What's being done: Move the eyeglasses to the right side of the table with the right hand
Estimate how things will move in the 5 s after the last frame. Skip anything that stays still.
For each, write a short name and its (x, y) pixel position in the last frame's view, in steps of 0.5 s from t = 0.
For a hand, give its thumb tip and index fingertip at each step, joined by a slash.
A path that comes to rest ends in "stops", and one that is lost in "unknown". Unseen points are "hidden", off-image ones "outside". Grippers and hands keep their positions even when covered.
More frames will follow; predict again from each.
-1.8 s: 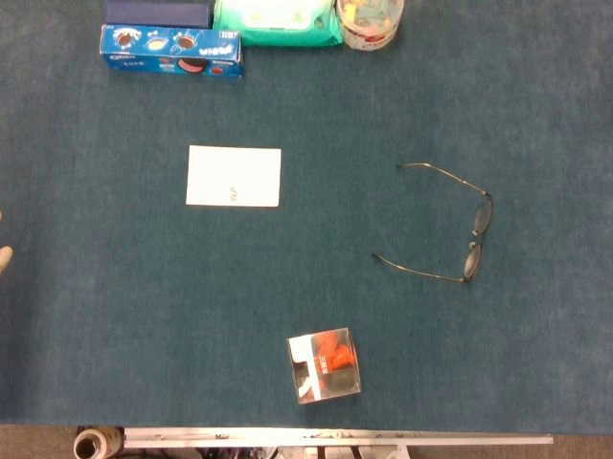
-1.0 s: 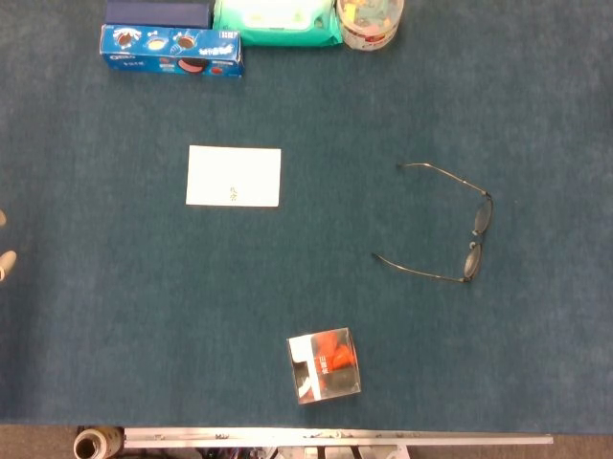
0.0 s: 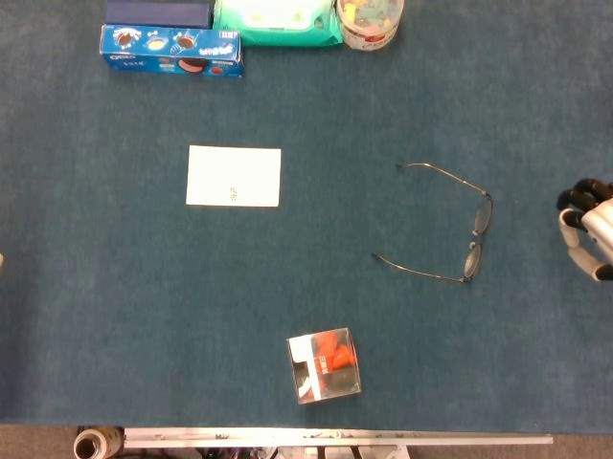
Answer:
thin-framed eyeglasses: (448, 228) (448, 228) (448, 228) (448, 228) (448, 228) (455, 228) (491, 236) (503, 238) (497, 236) stops
right robot hand: (572, 251)/(573, 244) (571, 273)/(525, 186) (538, 266)/(487, 210) (522, 269)/(470, 227) (514, 275)/(461, 238) (520, 276)/(469, 238) (542, 283)/(490, 243) (544, 279)/(492, 238) (531, 267)/(478, 222) (486, 270)/(430, 222) (467, 276)/(408, 229)

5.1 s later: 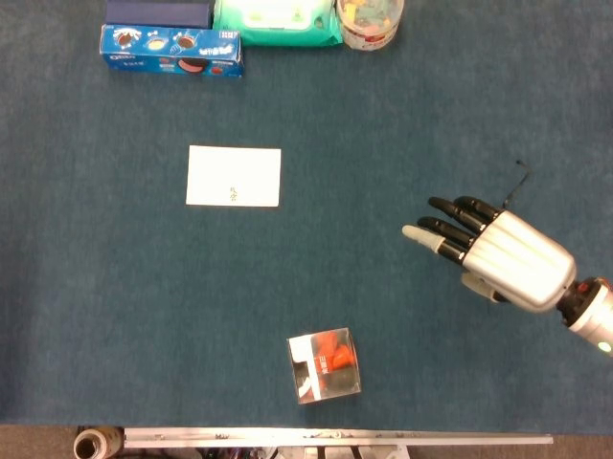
thin-framed eyeglasses: (495, 235) (499, 237) (500, 237) (498, 236) (497, 236) (497, 236) (497, 236) (500, 239) (503, 242) (507, 246) (506, 248)
right robot hand: (465, 277)/(405, 230) (483, 262)/(428, 213) (489, 252)/(437, 202) (492, 250)/(439, 200) (496, 250)/(441, 206) (500, 249)/(445, 210) (499, 244)/(446, 206) (512, 241)/(459, 202) (513, 241)/(462, 203) (512, 241)/(463, 203) (506, 239)/(458, 203)

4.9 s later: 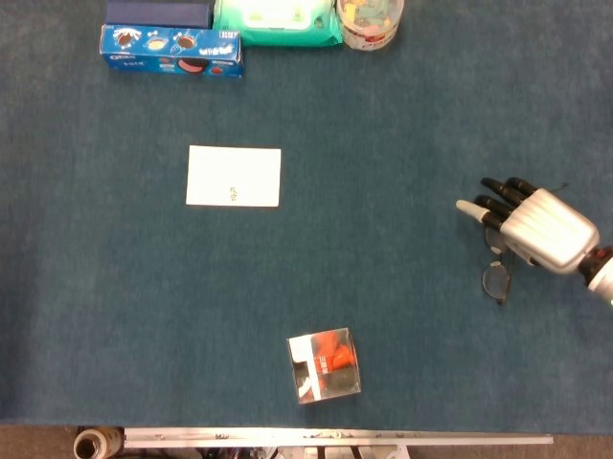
right robot hand: (507, 240)/(459, 204) (501, 237)/(455, 200) (496, 230)/(449, 192) (501, 190)/(456, 143) (512, 154)/(470, 98) (534, 153)/(497, 88) (530, 179)/(491, 104) (520, 206)/(477, 133) (511, 240)/(463, 171) (516, 258)/(467, 190) (517, 266)/(469, 199)

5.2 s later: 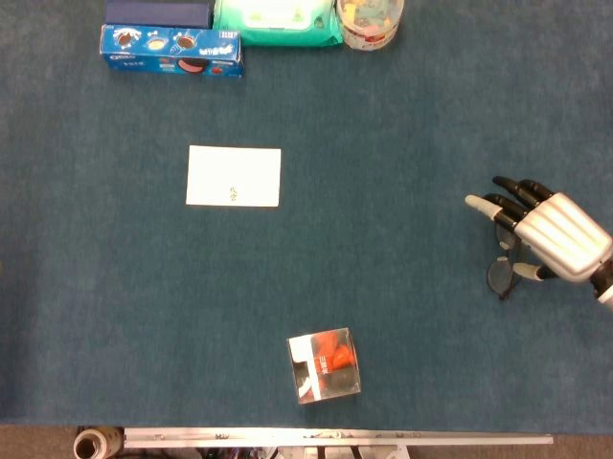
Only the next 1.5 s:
right robot hand: (516, 267)/(468, 200) (511, 258)/(464, 190) (541, 223)/(502, 148) outside

